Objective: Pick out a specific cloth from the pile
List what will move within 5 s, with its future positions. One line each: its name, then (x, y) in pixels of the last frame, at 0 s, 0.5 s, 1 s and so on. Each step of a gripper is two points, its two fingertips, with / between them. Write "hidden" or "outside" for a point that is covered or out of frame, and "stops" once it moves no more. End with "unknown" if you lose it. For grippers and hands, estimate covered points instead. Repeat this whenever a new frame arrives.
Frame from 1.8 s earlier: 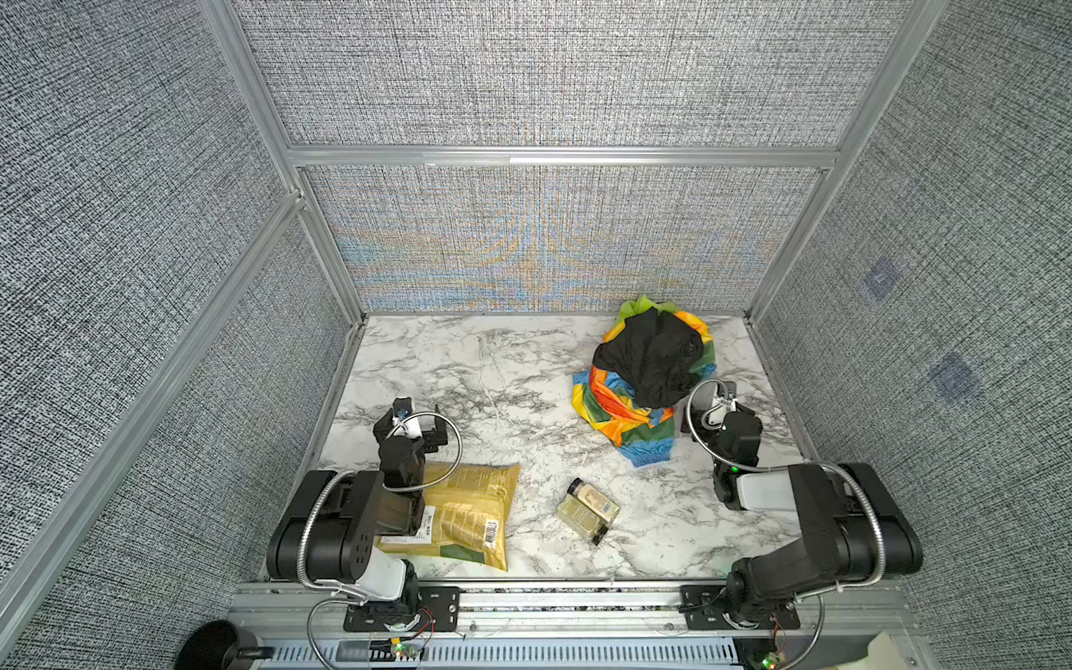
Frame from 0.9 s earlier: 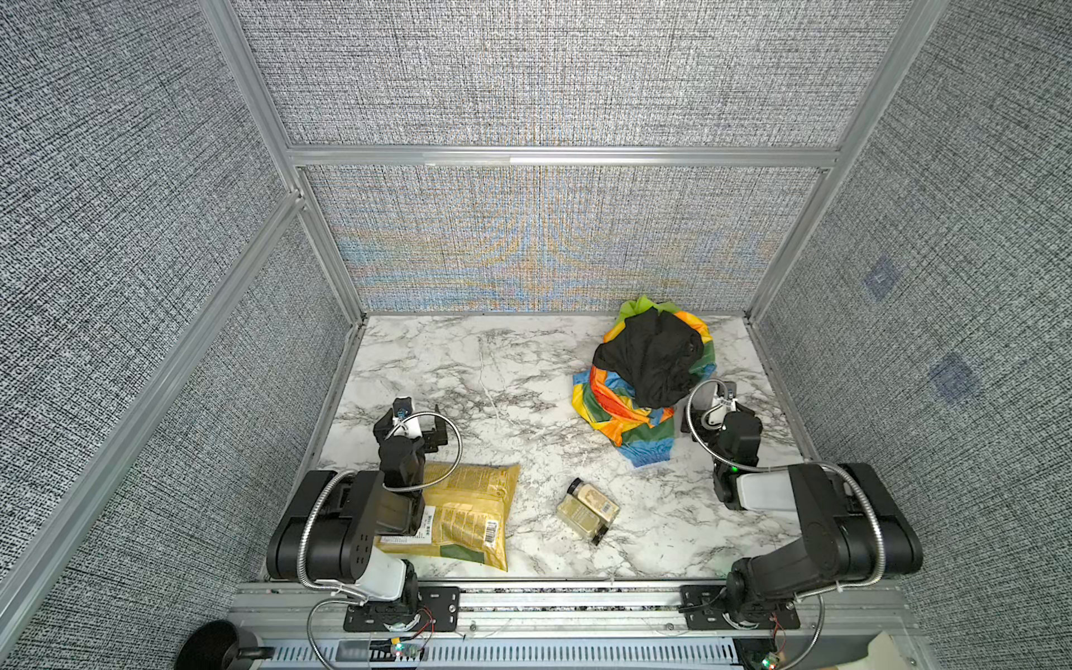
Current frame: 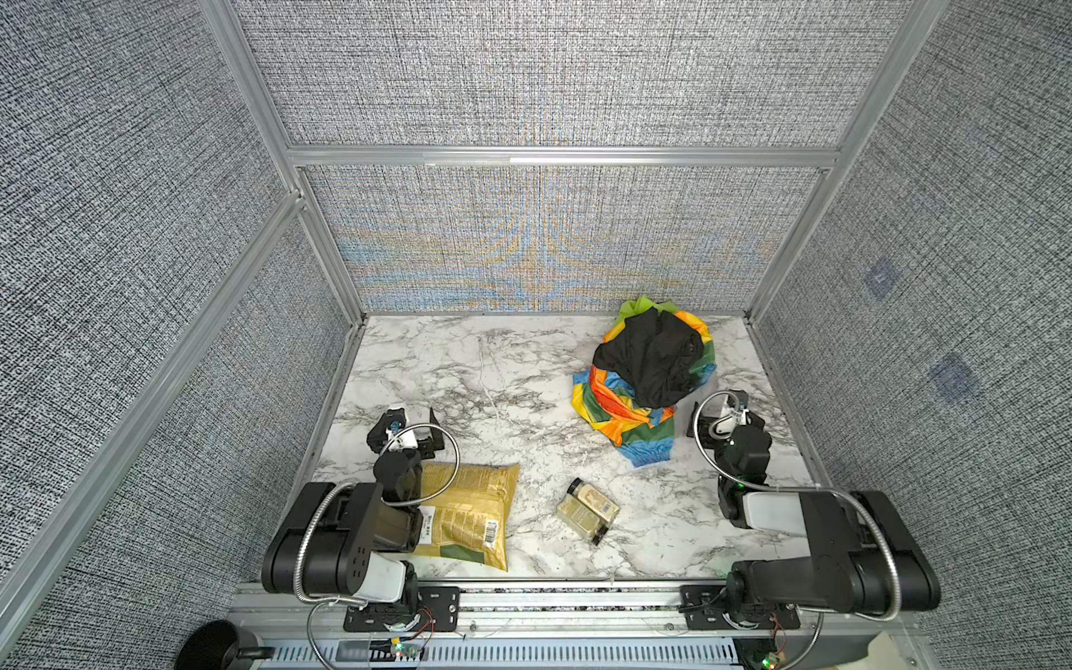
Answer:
grey cloth: (675, 407) (675, 407) (675, 407) (675, 407) (675, 407) (675, 407) (678, 407) (686, 405) (701, 405) (714, 396) (727, 371)
left gripper: (387, 409)/(432, 407) (394, 374)/(443, 372) (436, 342)/(477, 342) (510, 325)/(534, 328) (513, 340)/(539, 344) (515, 343)/(540, 346) stops
right gripper: (695, 402)/(735, 394) (718, 374)/(761, 371) (720, 366)/(758, 359) (696, 389)/(716, 370) (688, 413)/(703, 395) (681, 421)/(695, 403) (684, 420)/(693, 404) (705, 397)/(711, 386) (735, 364)/(740, 356) (770, 329)/(776, 323) (808, 281)/(815, 276)

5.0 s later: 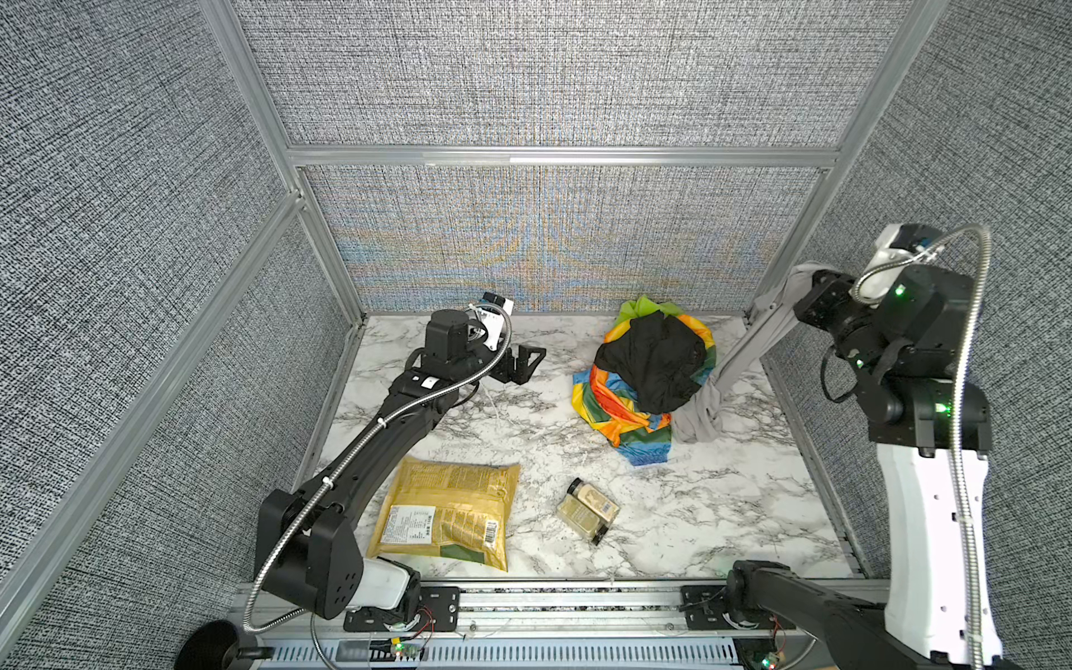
grey cloth: (729, 368) (717, 402) (709, 423) (708, 425) (709, 423) (718, 415) (736, 403) (749, 392) (759, 379) (770, 363) (788, 336)
right gripper: (811, 276)/(817, 271) (757, 363)/(765, 349) (711, 411)/(721, 391) (695, 416)/(704, 398) (706, 416)/(711, 405) (730, 392)/(735, 385) (756, 361)/(762, 354) (775, 335)/(782, 328) (796, 313)/(803, 309) (817, 289)/(824, 286) (857, 237)/(865, 233)

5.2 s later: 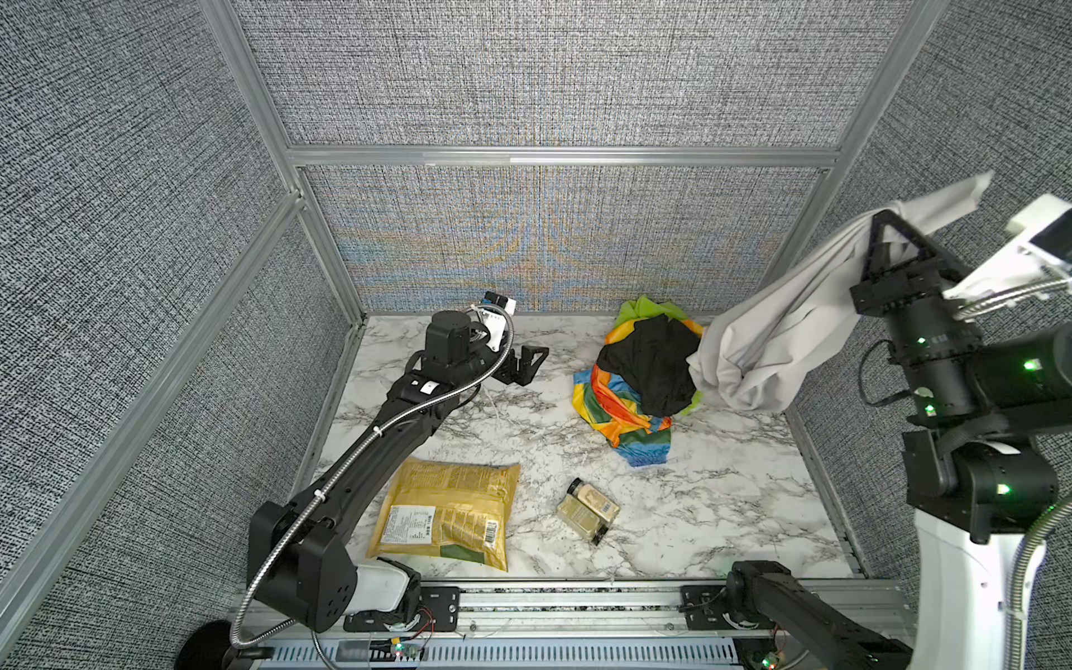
grey cloth: (794, 325) (850, 316) (848, 326) (791, 342) (799, 327) (794, 312) (799, 332) (793, 388) (786, 400) (749, 389) (709, 349)
black cloth: (655, 362) (653, 364) (656, 370) (665, 378) (665, 378) (660, 368) (661, 372) (656, 372) (650, 375) (653, 389) (659, 396)
left gripper: (524, 345)/(549, 348) (525, 346)/(550, 350) (527, 348)/(552, 353) (577, 370)/(597, 379) (653, 400)/(667, 414) (708, 417)/(737, 432) (711, 406)/(718, 414) (728, 392)/(732, 398) (763, 344)/(767, 350) (777, 283)/(781, 288) (702, 214)/(705, 219)
right gripper: (876, 214)/(884, 209) (982, 157)/(992, 150) (975, 160)/(984, 153) (859, 210)/(869, 206) (877, 190)/(887, 185) (881, 184)/(891, 179) (878, 202)/(888, 196) (861, 285)/(870, 280) (850, 320)/(858, 317) (827, 328)/(836, 325) (791, 288)/(797, 285)

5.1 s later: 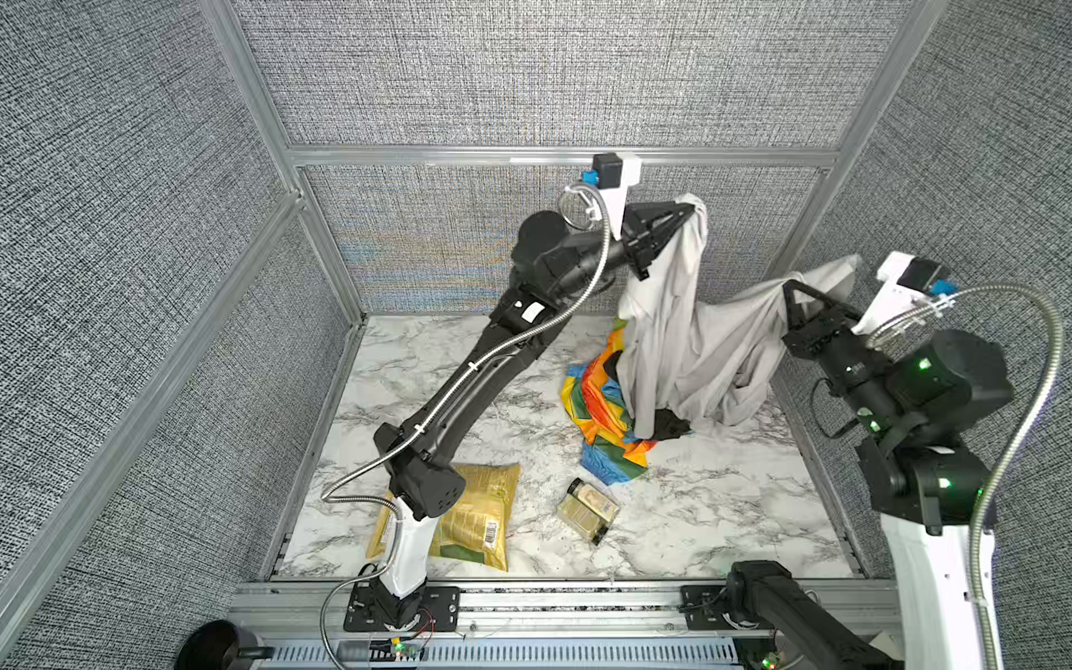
grey cloth: (703, 343) (621, 325) (543, 317) (502, 329) (498, 360) (490, 391) (499, 397) stops
left gripper: (692, 204)/(695, 209) (606, 183)/(610, 188) (511, 191)/(514, 196) (482, 224)/(485, 229) (464, 280)/(467, 285) (459, 308)/(462, 313) (506, 333)/(511, 338) (510, 344)/(514, 350) (511, 358)/(513, 367) (510, 361)/(511, 379) (512, 350)/(511, 374)
right gripper: (786, 283)/(792, 280) (683, 255)/(690, 250) (574, 251)/(580, 246) (520, 280)/(523, 275) (486, 322)/(491, 317) (481, 346)/(486, 341) (515, 342)/(519, 334) (545, 345)/(566, 329) (592, 353)/(615, 341) (602, 366)/(624, 351) (604, 366)/(631, 351)

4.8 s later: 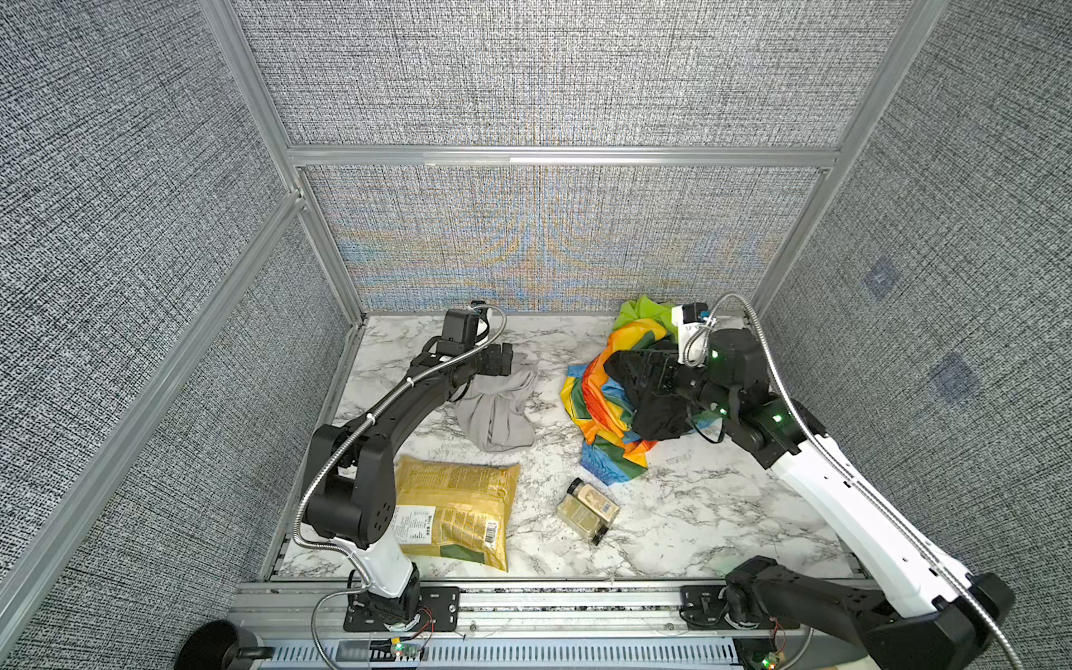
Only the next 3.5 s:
left gripper: (511, 345)/(511, 370) (514, 359)/(512, 383) (516, 370)/(513, 393) (496, 355)/(496, 380) (484, 356)/(482, 386) (410, 396)/(453, 401) (389, 405)/(441, 398) (391, 408)/(439, 405)
right gripper: (603, 365)/(630, 350) (606, 367)/(635, 352) (613, 371)/(640, 356) (630, 379)/(653, 367) (647, 383)/(675, 376) (683, 399)/(722, 385) stops

